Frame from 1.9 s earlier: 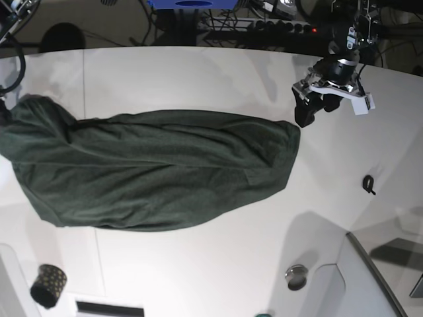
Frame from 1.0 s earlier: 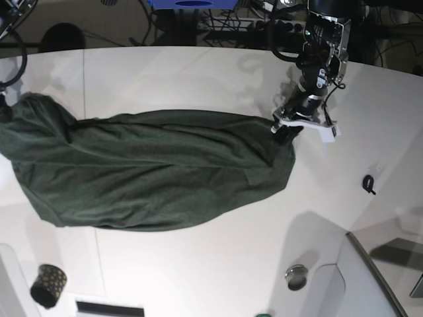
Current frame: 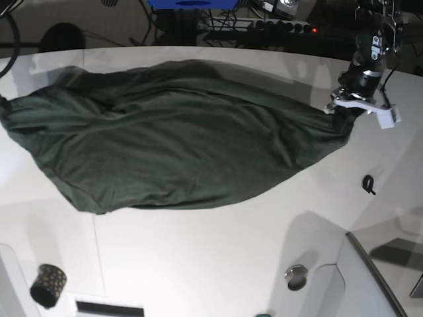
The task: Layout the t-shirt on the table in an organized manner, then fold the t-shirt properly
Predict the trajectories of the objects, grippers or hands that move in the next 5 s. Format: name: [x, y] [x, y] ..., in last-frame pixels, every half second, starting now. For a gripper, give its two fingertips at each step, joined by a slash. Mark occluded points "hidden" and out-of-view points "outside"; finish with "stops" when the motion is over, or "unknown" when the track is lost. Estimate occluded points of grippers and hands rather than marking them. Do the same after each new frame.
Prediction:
dark green t-shirt: [168, 137] [158, 183] [145, 250] [166, 205] [172, 183] [172, 175] [171, 160] [167, 167] [155, 210] [143, 246] [163, 187]
robot's left gripper: [339, 129]/[338, 129] [313, 224]/[312, 224] outside [336, 190]/[335, 191] [326, 138]/[325, 138] [326, 120]/[325, 120] [322, 84]/[322, 85] [321, 126]/[320, 126] [318, 282]/[317, 283] [337, 239]/[336, 239] [329, 115]/[328, 115]
robot's right gripper: [5, 118]/[5, 117] [13, 212]/[13, 212] outside [10, 156]/[10, 156] [27, 118]/[27, 118] [18, 99]/[18, 98] [21, 85]/[21, 84] [13, 119]/[13, 118] outside outside [14, 112]/[13, 112]

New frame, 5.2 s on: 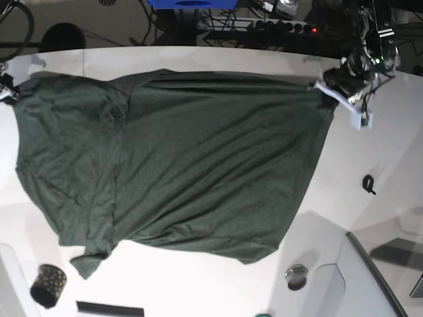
dark green t-shirt: [171, 163] [169, 160] [170, 159] [170, 159] [169, 159] [169, 157] stops
robot's left gripper: [327, 102]/[326, 102] [323, 90]/[323, 90] [360, 73]/[326, 82] [324, 130]/[324, 130] [308, 127]/[308, 127] [312, 107]/[312, 107] [317, 116]/[317, 116] [363, 108]/[363, 108] [353, 73]/[334, 84] [339, 64]/[323, 76] [335, 60]/[320, 73]
robot's right gripper: [16, 104]/[16, 104] [9, 99]/[5, 95] [1, 105]/outside [16, 117]/[16, 117] [25, 102]/[25, 102] [18, 99]/[17, 98] [5, 109]/[4, 108] [21, 120]/[20, 119] [18, 94]/[3, 84] [28, 86]/[14, 77] [28, 86]/[14, 76]

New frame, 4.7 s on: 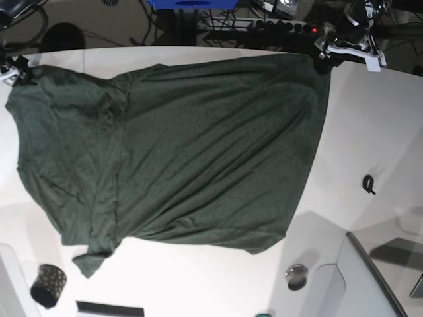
dark green t-shirt: [169, 154] [169, 154] [169, 154] [169, 154] [169, 154] [168, 153] [168, 153] [168, 153] [168, 154] [168, 160] [169, 171]
robot's left gripper: [336, 59]/[321, 72] [338, 71]/[322, 83] [336, 65]/[321, 77] [340, 70]/[324, 82] [324, 74]/[309, 84] [315, 73]/[315, 74] [316, 74]/[315, 74] [317, 73]/[317, 74] [316, 79]/[316, 79] [318, 101]/[317, 101] [333, 126]/[332, 126]
robot's right gripper: [28, 86]/[14, 77] [28, 86]/[14, 77] [27, 86]/[12, 77] [26, 86]/[12, 77] [23, 98]/[8, 88] [28, 102]/[16, 91] [17, 94]/[4, 84] [25, 97]/[14, 86] [25, 84]/[24, 83] [13, 108]/[13, 107] [21, 152]/[21, 151]

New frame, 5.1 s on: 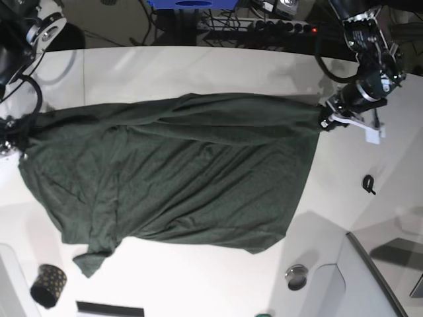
robot's left gripper: [324, 124]/[324, 125] [323, 130]/[322, 131] [341, 122]/[322, 139] [382, 106]/[355, 119] [365, 78]/[338, 87] [335, 86]/[315, 87] [352, 72]/[352, 72] [400, 63]/[400, 63] [401, 51]/[401, 51] [373, 67]/[373, 67] [358, 92]/[334, 96]
robot's right gripper: [26, 153]/[25, 152] [28, 147]/[27, 146] [11, 154]/outside [35, 132]/[26, 119] [35, 135]/[30, 125] [40, 129]/[35, 121] [68, 131]/[53, 134] [225, 116]/[210, 129] [295, 85]/[278, 107] [274, 111]/[250, 129] [144, 157]/[114, 159]

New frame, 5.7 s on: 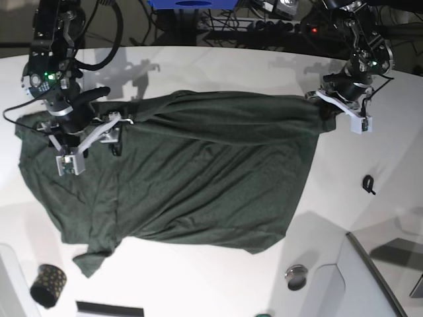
dark green t-shirt: [171, 173] [169, 173] [168, 172] [168, 172] [168, 172] [167, 172] [168, 171] [173, 157] [176, 143] [178, 137] [181, 135]
robot's left gripper: [324, 119]/[324, 119] [330, 149]/[330, 149] [313, 154]/[311, 154] [360, 130]/[325, 138] [336, 94]/[304, 103] [321, 120]/[293, 133] [298, 130]/[297, 131] [321, 117]/[319, 118] [323, 95]/[321, 95] [324, 91]/[322, 92] [337, 89]/[325, 93]
robot's right gripper: [123, 158]/[94, 159] [113, 158]/[85, 158] [52, 134]/[37, 120] [39, 125]/[34, 107] [34, 138]/[32, 119] [33, 139]/[31, 121] [35, 126]/[35, 124] [24, 131]/[24, 130] [20, 99]/[20, 98] [30, 94]/[29, 93] [27, 98]/[25, 84]

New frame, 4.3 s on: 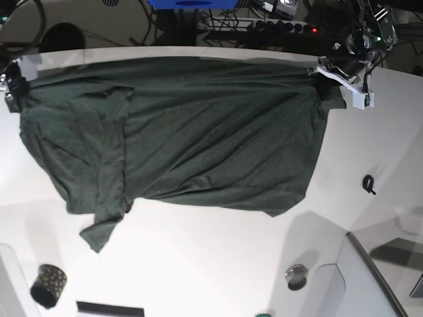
dark green t-shirt: [176, 137] [180, 136] [181, 135] [181, 135] [181, 135] [181, 135] [181, 135] [181, 135] [182, 135] stops
robot's left gripper: [324, 91]/[322, 91] [325, 91]/[323, 92] [353, 98]/[326, 107] [371, 116]/[343, 126] [396, 101]/[372, 114] [395, 97]/[370, 110] stops
robot's right gripper: [24, 97]/[24, 96] [28, 96]/[26, 86] [12, 113]/[9, 98] [48, 196]/[37, 186] [99, 222]/[84, 214] [105, 208]/[91, 200] [117, 211]/[103, 204] [115, 208]/[100, 201] [116, 207]/[116, 207] [154, 177]/[154, 177] [237, 133]/[236, 133]

